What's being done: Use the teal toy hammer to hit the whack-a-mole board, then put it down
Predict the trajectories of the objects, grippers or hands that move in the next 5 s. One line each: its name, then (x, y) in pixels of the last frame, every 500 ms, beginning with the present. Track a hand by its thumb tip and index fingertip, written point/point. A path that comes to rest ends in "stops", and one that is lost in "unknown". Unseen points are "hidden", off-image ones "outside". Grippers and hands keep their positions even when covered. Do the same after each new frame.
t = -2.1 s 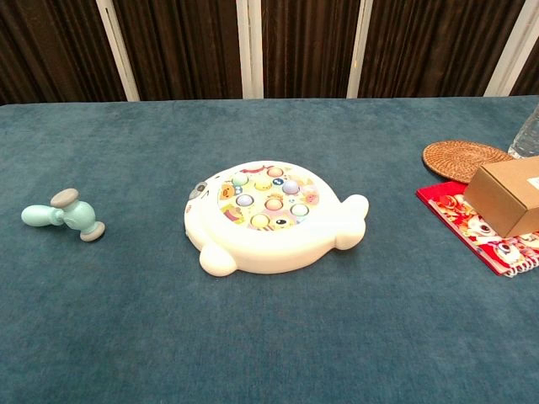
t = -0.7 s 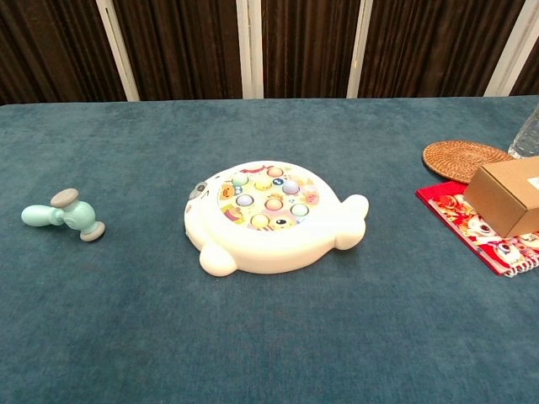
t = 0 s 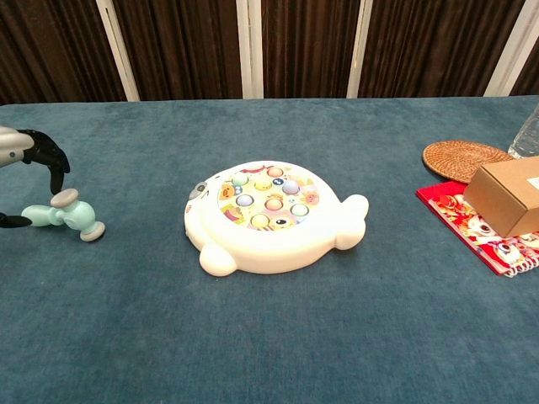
teal toy hammer: (67, 215) (67, 215) (67, 215) (67, 215) (67, 215) (67, 214) (67, 209) (69, 194) (92, 161) (156, 112) (227, 122)
five-fingered robot hand: (30, 222)/(56, 192) (45, 221)/(70, 189) (45, 226)/(70, 190) (56, 225)/(76, 195) (66, 225)/(83, 201) (68, 224)/(83, 202) (68, 217)/(77, 198) (74, 201)/(70, 187) (98, 169)/(92, 155) (162, 120)/(157, 104) (235, 130)/(231, 114)

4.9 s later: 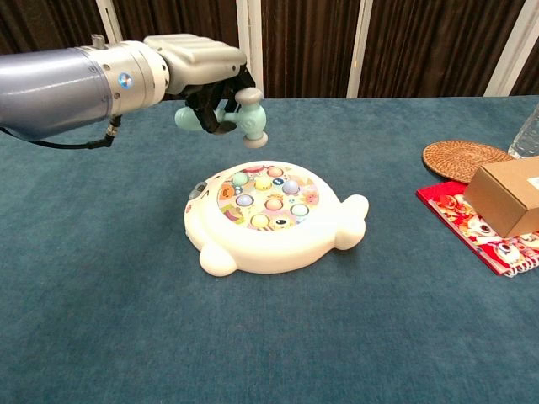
teal toy hammer: (227, 118) (227, 140) (219, 152) (226, 143) (233, 147) (236, 155) (222, 152) (184, 131) (130, 163) (105, 195) (101, 208)
five-fingered robot hand: (235, 126)/(231, 110) (236, 147)/(231, 131) (227, 159)/(223, 144) (234, 151)/(229, 136) (242, 154)/(237, 139) (244, 162)/(239, 147) (229, 159)/(224, 144) (191, 139)/(185, 123) (138, 171)/(132, 156) (113, 203)/(106, 189) (106, 218)/(103, 200)

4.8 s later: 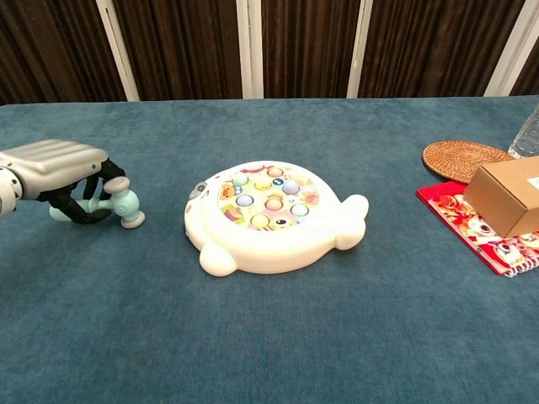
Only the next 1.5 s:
five-fingered robot hand: (110, 212)/(104, 199) (99, 226)/(101, 203) (98, 221)/(98, 199) (72, 231)/(117, 162)

